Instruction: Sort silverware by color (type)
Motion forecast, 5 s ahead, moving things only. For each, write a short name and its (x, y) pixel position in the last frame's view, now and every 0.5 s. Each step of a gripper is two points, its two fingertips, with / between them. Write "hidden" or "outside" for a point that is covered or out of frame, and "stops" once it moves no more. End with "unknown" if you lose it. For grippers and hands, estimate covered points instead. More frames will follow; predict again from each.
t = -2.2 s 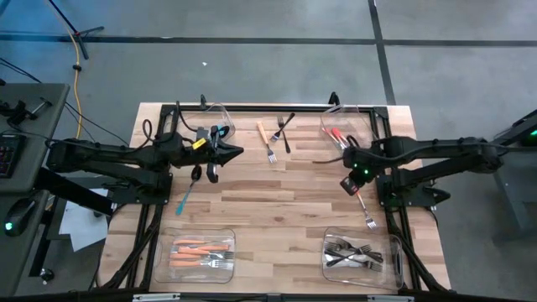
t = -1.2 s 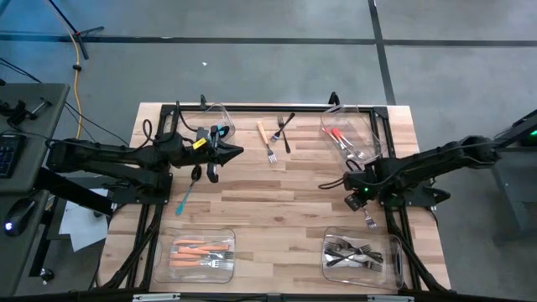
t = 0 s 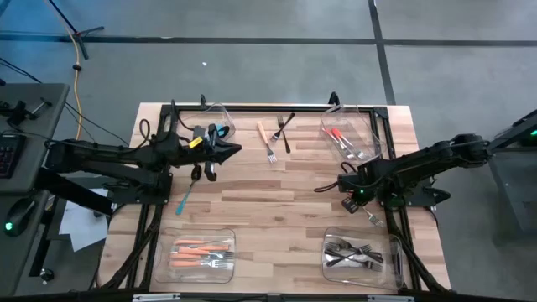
red-handled fork: (366, 212) (325, 200) (290, 180) (274, 155) (271, 152) (281, 146) (293, 138) (305, 131) (310, 121) (342, 120) (341, 133)
robot's left gripper: (242, 147)/(242, 147) (233, 140)/(233, 140) (234, 139)/(234, 139) (243, 146)/(243, 146) stops
robot's right gripper: (359, 203)/(360, 203) (318, 193)/(318, 193) (284, 169)/(284, 169) (271, 147)/(271, 147) (271, 150)/(271, 150) (271, 150)/(271, 150) (278, 146)/(278, 146) (305, 132)/(305, 132) (310, 121)/(310, 121) (347, 126)/(347, 126) (348, 139)/(348, 139)

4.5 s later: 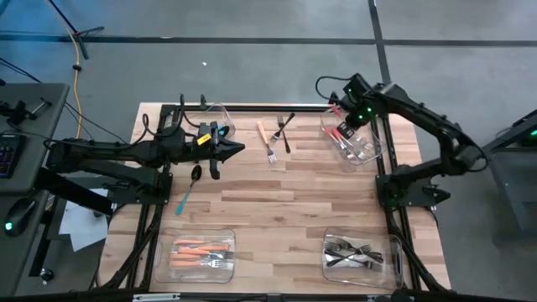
red-handled fork: (342, 120) (341, 133) (340, 139) (341, 142) stops
robot's right gripper: (347, 126)/(347, 126) (348, 139)/(348, 139) (347, 138)/(347, 138) (345, 139)/(348, 137) (346, 138)/(352, 134) (324, 126)/(328, 121) (299, 142)/(300, 134) (296, 152)/(297, 145) (296, 150)/(297, 145) stops

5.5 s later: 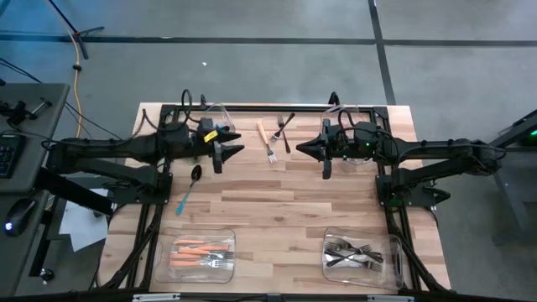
teal-handled spoon: (189, 190) (189, 190) (189, 190) (189, 190) (189, 190) (189, 190) (207, 186) (229, 181) (249, 174) (258, 157) (251, 140)
robot's left gripper: (242, 136)/(245, 146) (201, 164)/(209, 170) (188, 184)/(198, 188) (185, 185)/(194, 190) (190, 189)/(198, 192) (185, 187)/(192, 189) (189, 190)/(194, 191) (200, 198)/(201, 198) (255, 169)/(255, 169) (264, 143)/(264, 143) (264, 145)/(264, 145)

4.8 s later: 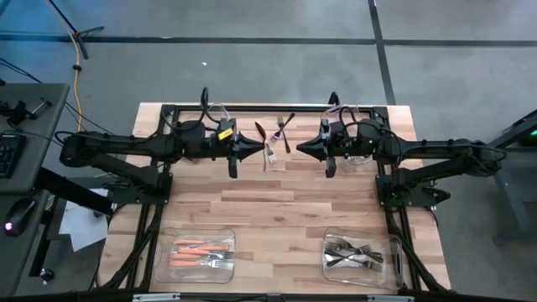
teal-handled spoon: (263, 146) (233, 131) (208, 123) (196, 135) (198, 137) (198, 136) (197, 136) (197, 136) hidden hidden hidden
robot's left gripper: (264, 146)/(264, 146) (260, 140)/(260, 140) (207, 119)/(207, 119) (200, 132)/(200, 132) (202, 136)/(202, 136) (200, 138)/(202, 140) (200, 128)/(206, 133) (227, 108)/(232, 113) (244, 139)/(246, 146) (244, 140)/(246, 147) (251, 126)/(257, 131)

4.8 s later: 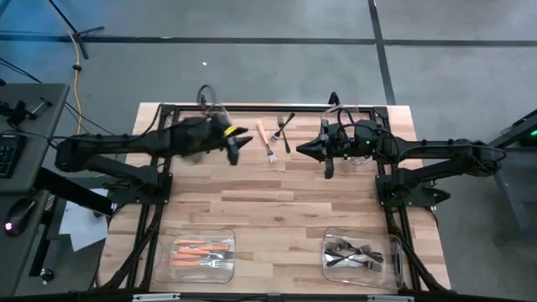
orange-handled fork: (266, 142) (266, 142) (266, 142) (266, 142) (268, 142) (268, 142) (268, 142) (268, 142) (268, 144) (267, 150) (264, 159)
robot's left gripper: (247, 132)/(251, 138) (258, 134)/(265, 137) (261, 143)/(268, 145) (265, 141)/(272, 143) (261, 144)/(268, 146) (265, 137)/(270, 138) (266, 136)/(271, 137) (269, 133)/(271, 133) (269, 134)/(269, 134) (267, 148)/(267, 148) (269, 159)/(269, 159)

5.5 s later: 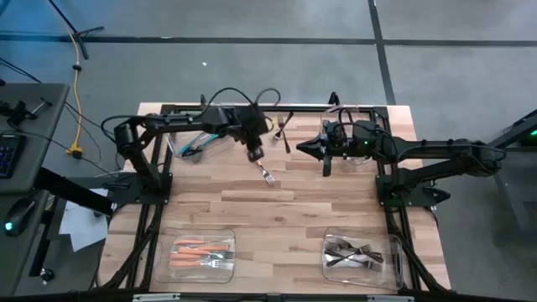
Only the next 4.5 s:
orange-handled fork: (261, 168) (260, 167) (260, 166) (259, 159) (260, 150) (260, 140) (255, 150) (244, 172) (226, 214) (207, 257)
robot's left gripper: (260, 141)/(261, 143) (264, 153)/(261, 165) (263, 160)/(258, 171) (261, 168)/(260, 169) (265, 161)/(265, 161) (264, 137)/(264, 137) (254, 141)/(254, 141) (246, 180)/(246, 181) (213, 238)/(213, 239) (203, 258)/(202, 259)

